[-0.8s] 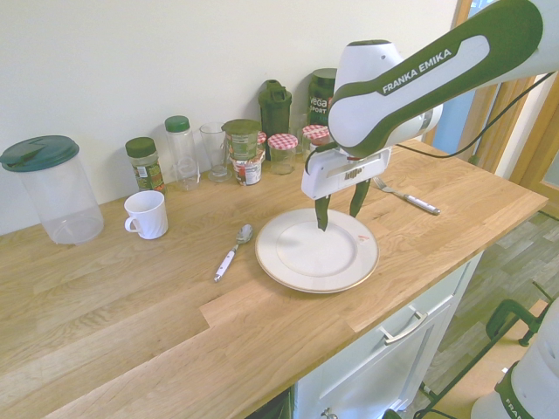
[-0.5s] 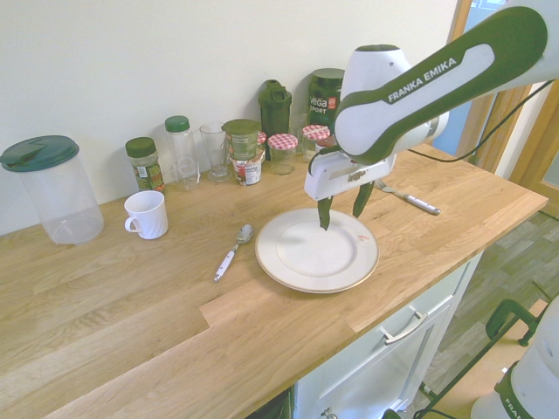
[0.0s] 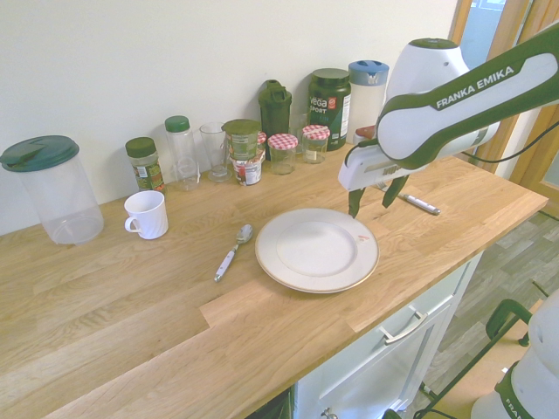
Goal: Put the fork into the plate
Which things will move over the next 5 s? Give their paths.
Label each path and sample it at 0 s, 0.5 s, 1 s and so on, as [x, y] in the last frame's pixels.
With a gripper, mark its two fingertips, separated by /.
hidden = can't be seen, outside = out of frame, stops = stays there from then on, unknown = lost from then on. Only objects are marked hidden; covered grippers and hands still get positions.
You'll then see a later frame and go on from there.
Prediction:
fork with white handle: [407, 196] [407, 196] [407, 196] [407, 196] [407, 196] [407, 196] [407, 196] [408, 195] [408, 194] [392, 187] [372, 185]
robot gripper: [353, 218]/[385, 208] [392, 209]/[423, 199] [419, 208]/[448, 200] [418, 202]/[444, 191] [414, 205]/[438, 195] [413, 207]/[431, 200] [414, 207]/[425, 203] [415, 206]/[422, 202] [415, 204]/[422, 201] [400, 198]/[408, 194] [381, 197]/[388, 193]

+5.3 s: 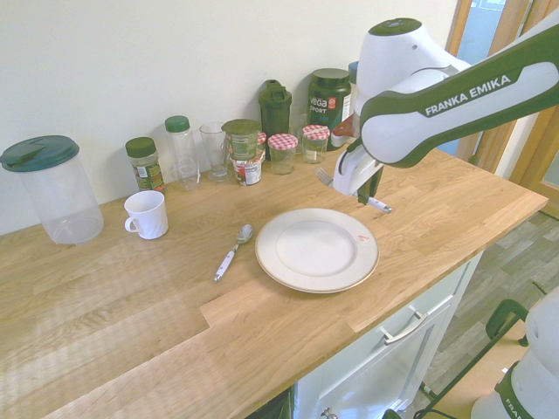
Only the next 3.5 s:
fork with white handle: [353, 192] [327, 216] [318, 226] [314, 225] [309, 225] [307, 228] [307, 232] [307, 233]
robot gripper: [362, 204]/[370, 199] [339, 226]/[346, 220] [330, 235]/[336, 229] [327, 232]/[332, 226] [321, 231]/[325, 225] [320, 236]/[323, 229] [321, 242]/[324, 234] [321, 244]/[324, 233]

